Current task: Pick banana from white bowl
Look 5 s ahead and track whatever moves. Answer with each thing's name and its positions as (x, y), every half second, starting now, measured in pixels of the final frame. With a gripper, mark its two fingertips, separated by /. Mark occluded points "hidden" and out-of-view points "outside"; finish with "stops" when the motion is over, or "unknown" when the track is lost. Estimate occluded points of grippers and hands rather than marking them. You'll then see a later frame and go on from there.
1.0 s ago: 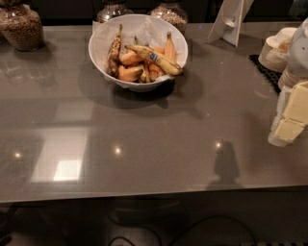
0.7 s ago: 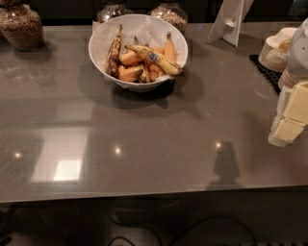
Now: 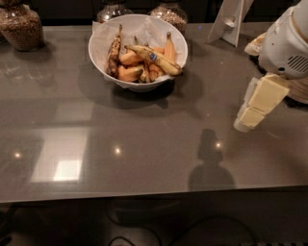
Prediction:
robot gripper with cream fingers: (245, 125)/(240, 128) (209, 108)/(205, 110) (192, 97)/(188, 98) (183, 87)/(180, 87) (175, 77)/(171, 76) (160, 69)/(158, 67) (151, 62)/(153, 58) (149, 66)/(154, 57) (149, 69)/(156, 56) (154, 69)/(160, 57) (157, 68)/(161, 56)

